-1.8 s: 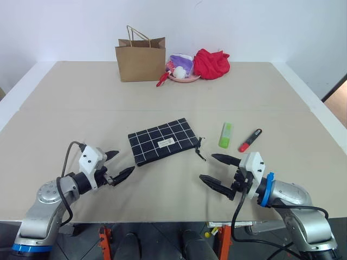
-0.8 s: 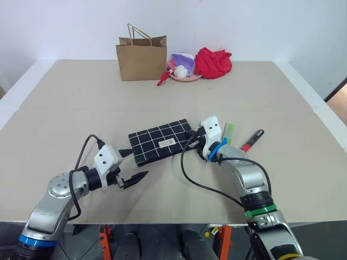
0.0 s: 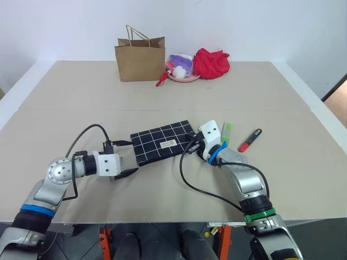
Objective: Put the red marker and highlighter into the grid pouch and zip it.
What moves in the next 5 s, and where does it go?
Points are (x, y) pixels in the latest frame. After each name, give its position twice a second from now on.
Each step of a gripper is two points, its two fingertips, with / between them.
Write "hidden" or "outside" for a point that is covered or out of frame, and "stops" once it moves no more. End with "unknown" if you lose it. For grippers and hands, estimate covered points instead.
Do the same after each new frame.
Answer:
black grid pouch: (165, 142) (165, 140) (165, 138) (167, 139) (169, 139) (170, 136) stops
left gripper: (134, 143)/(139, 168) (145, 147)/(145, 161) (149, 151)/(149, 155) (150, 150)/(150, 152) (150, 148)/(150, 151) (151, 146)/(151, 149) stops
right gripper: (185, 141)/(188, 133) (185, 140)/(187, 135) (185, 138)/(187, 134) (188, 135)/(191, 131) (192, 137)/(199, 132) (196, 144)/(211, 136) (199, 145)/(215, 141) (201, 141)/(210, 140) (198, 135)/(202, 134) (187, 134)/(190, 133) (179, 138)/(182, 137)

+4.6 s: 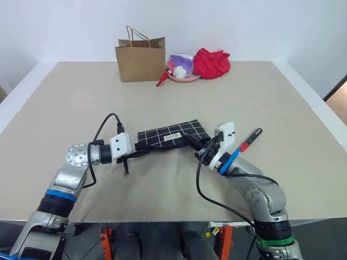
black grid pouch: (173, 135) (173, 137) (173, 138) (177, 139) (178, 139) (178, 140) (178, 140) stops
green highlighter: hidden (226, 135) (226, 135) (226, 135) (226, 135) (226, 135) (226, 135) (226, 135) (227, 134) (225, 131) (223, 126)
right gripper: (183, 135)/(185, 134) (178, 139)/(181, 138) (176, 141)/(179, 140) (163, 140)/(166, 138) (155, 140)/(157, 138) (155, 142)/(157, 140) (152, 148)/(165, 139) (205, 133)/(224, 128) (218, 140)/(235, 137) (219, 139)/(232, 137) (220, 134)/(229, 132)

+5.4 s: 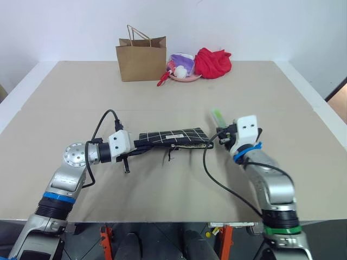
black grid pouch: (175, 139) (178, 141) (180, 141) (181, 143) (177, 138) (180, 141) (182, 144) stops
green highlighter: (221, 122) (213, 143) (207, 154) (206, 155) (194, 145) (193, 145) (195, 148) stops
black marker with red cap: (250, 140) (250, 140) hidden hidden (250, 140) (250, 140) (253, 140) (250, 139) (227, 131) (208, 140) (208, 156)
right gripper: (221, 131)/(227, 129) (213, 152)/(220, 143) (208, 163)/(215, 152) (208, 163)/(213, 152) (202, 161)/(209, 146) (219, 157)/(230, 142) (239, 150)/(253, 145) (246, 148)/(254, 146) (231, 143)/(237, 138) (217, 154)/(223, 145) (220, 167)/(225, 159)

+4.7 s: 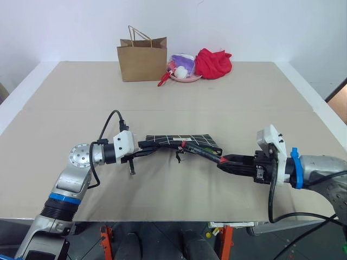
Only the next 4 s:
black marker with red cap: (205, 153) (208, 156) (201, 152) (189, 143) (191, 147) (192, 147) hidden hidden hidden
right gripper: (217, 166)/(222, 157) (220, 167)/(225, 159) (212, 162)/(217, 153) (200, 161)/(206, 144) (190, 171)/(197, 142) (174, 164)/(179, 137) (171, 150)/(172, 143) (183, 148)/(184, 145) (210, 150)/(211, 147)

